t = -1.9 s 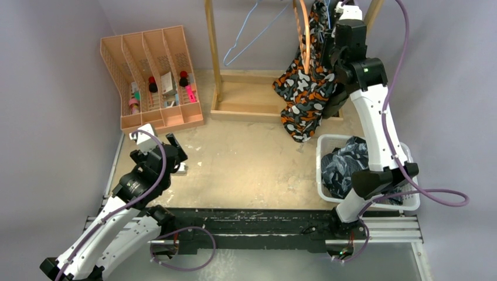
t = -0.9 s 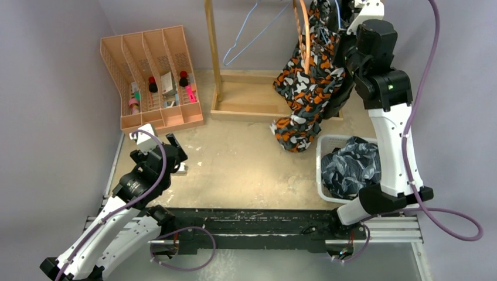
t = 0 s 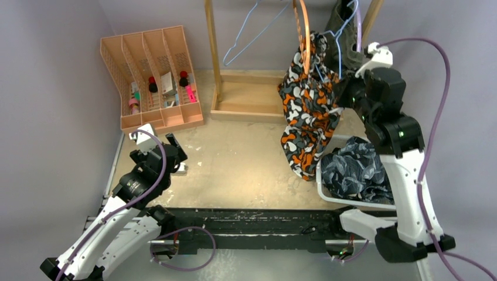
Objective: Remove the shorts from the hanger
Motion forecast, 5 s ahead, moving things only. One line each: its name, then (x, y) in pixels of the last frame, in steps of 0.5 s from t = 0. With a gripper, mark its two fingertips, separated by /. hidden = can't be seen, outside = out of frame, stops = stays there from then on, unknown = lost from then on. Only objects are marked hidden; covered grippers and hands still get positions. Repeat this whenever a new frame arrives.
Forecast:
orange camouflage shorts: (309, 109) (300, 119) (290, 129) (280, 128) (267, 135) (262, 138) (263, 138) (264, 138) (265, 138) (260, 142) (256, 144)
light blue wire hanger: (331, 51) (312, 86) (294, 121) (276, 132) (262, 135) (256, 138) (256, 140) (255, 142) (254, 145) (251, 147) (248, 148)
robot's left gripper: (155, 157)/(177, 146) (155, 157)/(178, 147) (155, 157)/(178, 147) (156, 157)/(180, 147) (157, 156)/(181, 146) (167, 151)/(190, 142) (208, 135)/(228, 140) (227, 128)/(237, 138) (237, 134)/(242, 143) (240, 142)/(240, 143) (235, 139)/(235, 140)
robot's right gripper: (336, 85)/(336, 85) (321, 126)/(321, 126) (306, 149)/(306, 149) (292, 158)/(292, 158) (286, 160)/(286, 160) (283, 161)/(283, 161) (283, 163)/(283, 163) (283, 166)/(283, 166) (283, 167)/(283, 166) (284, 165)/(284, 165) (274, 155)/(279, 150)

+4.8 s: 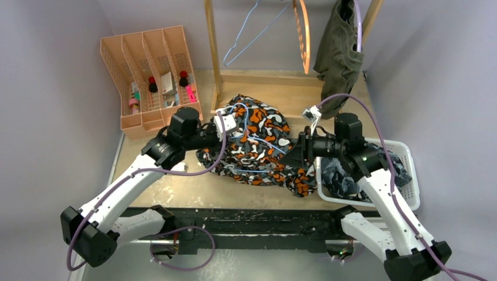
robot's left gripper: (235, 141)/(235, 142) (233, 140)/(233, 141) (231, 147)/(231, 148) (231, 150)/(231, 151) (230, 148)/(231, 150) (205, 126)/(220, 137) (199, 139)/(220, 138) (203, 149)/(222, 147) (218, 150)/(226, 149) (217, 149)/(219, 148) (214, 149)/(215, 149)
robot's right gripper: (279, 161)/(283, 156) (264, 156)/(269, 149) (244, 156)/(249, 151) (237, 148)/(241, 145) (235, 144)/(235, 143) (245, 139)/(245, 139) (248, 139)/(248, 139) (247, 138)/(247, 138) (246, 137)/(246, 137) (246, 139)/(246, 139) (252, 149)/(252, 149)

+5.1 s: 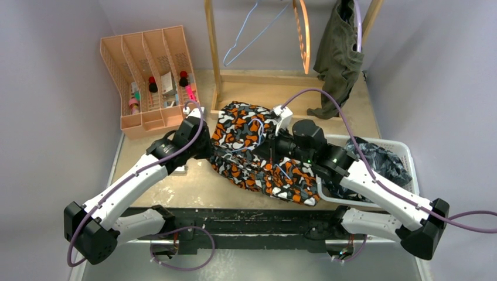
orange camouflage shorts: (260, 152) (261, 157) (260, 157) (259, 158) (258, 160) (258, 162) (258, 163) (256, 163) stops
robot's left gripper: (213, 150)/(214, 149) (209, 147)/(210, 147) (211, 151)/(212, 151) (208, 153)/(210, 153) (206, 153)/(210, 152) (204, 158)/(213, 156) (240, 165)/(246, 164) (254, 180)/(260, 179) (261, 179)/(263, 179) (258, 177)/(259, 177) (256, 177)/(256, 177)
robot's right gripper: (253, 151)/(253, 151) (255, 158)/(255, 158) (254, 159)/(254, 159) (257, 157)/(257, 157) (256, 156)/(256, 156) (255, 161)/(255, 161) (252, 163)/(252, 163) (250, 161)/(250, 161) (248, 161)/(248, 161) (244, 160)/(253, 161) (261, 188)/(271, 188)

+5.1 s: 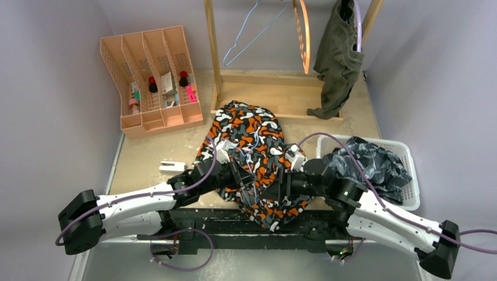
orange camouflage shorts: (253, 165) (253, 165) (253, 164) (254, 164) (255, 162) (253, 150) (254, 156) (263, 189) (265, 162) stops
light blue wire hanger: (245, 158) (245, 158) (243, 157) (231, 154) (208, 150) (183, 146) (173, 144) (180, 144) (185, 144) (189, 144) (196, 144)
robot's left gripper: (256, 177)/(256, 177) (254, 178)/(254, 177) (253, 177)/(254, 177) (249, 168)/(250, 168) (219, 155)/(220, 155) (198, 154)/(199, 154) (196, 154)/(197, 153) (201, 154)/(202, 154) (206, 154)/(207, 154) (209, 155)/(210, 155) (217, 155)/(218, 155)
robot's right gripper: (261, 196)/(270, 195) (258, 206)/(266, 203) (255, 209)/(265, 205) (260, 203)/(261, 202) (262, 202)/(262, 202) (243, 135)/(243, 134) (261, 118)/(261, 118) (245, 142)/(245, 142) (270, 92)/(270, 92) (265, 147)/(265, 147) (255, 159)/(272, 160)

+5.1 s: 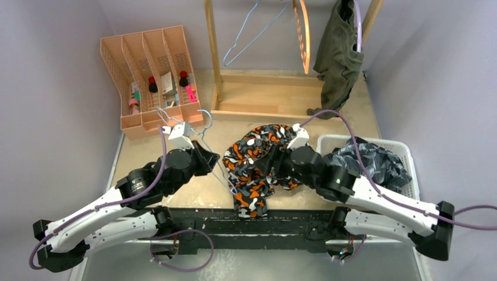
light blue wire hanger: (198, 144) (203, 137) (203, 129) (202, 130) (200, 133) (204, 133) (227, 129) (266, 127) (301, 117) (308, 94) (314, 75)
robot's left gripper: (217, 155)/(218, 155) (225, 148)/(226, 148) (223, 137)/(224, 136) (225, 140)/(226, 140) (222, 141)/(222, 141) (223, 140)/(223, 140) (220, 141)/(226, 138) (207, 141)/(218, 136) (207, 144)/(223, 138) stops
robot's right gripper: (255, 162)/(270, 162) (248, 173)/(257, 164) (237, 174)/(248, 164) (234, 176)/(240, 169) (233, 173)/(234, 172) (235, 173)/(235, 173) (247, 168)/(247, 168) (281, 170)/(281, 170) (303, 164)/(303, 164) (303, 143)/(303, 143) (310, 128)/(310, 128)

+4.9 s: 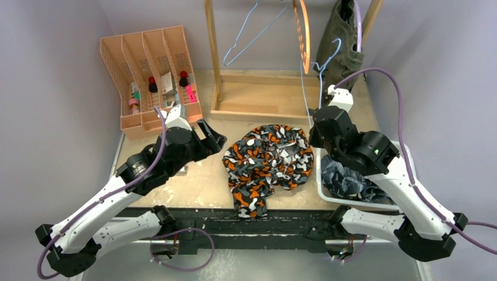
light blue wire hanger: (316, 83) (313, 49) (323, 33) (325, 24) (325, 24) (317, 26) (315, 30) (316, 33) stops
robot's left gripper: (206, 145)/(225, 138) (204, 146)/(223, 140) (201, 149)/(220, 143) (201, 151)/(221, 145) (200, 154)/(220, 149) (200, 154)/(221, 149) (201, 155)/(221, 149) (203, 156)/(223, 151) (203, 155)/(224, 151) (204, 155)/(225, 151) (199, 157)/(220, 151)
robot's right gripper: (312, 130)/(312, 130) (313, 100)/(313, 100) (319, 79)/(319, 79) (328, 72)/(328, 72) (331, 63)/(331, 63) (324, 64)/(324, 64) (317, 71)/(324, 70) (313, 78)/(324, 77) (351, 74)/(368, 77) (339, 66)/(360, 71) (354, 61)/(377, 68)

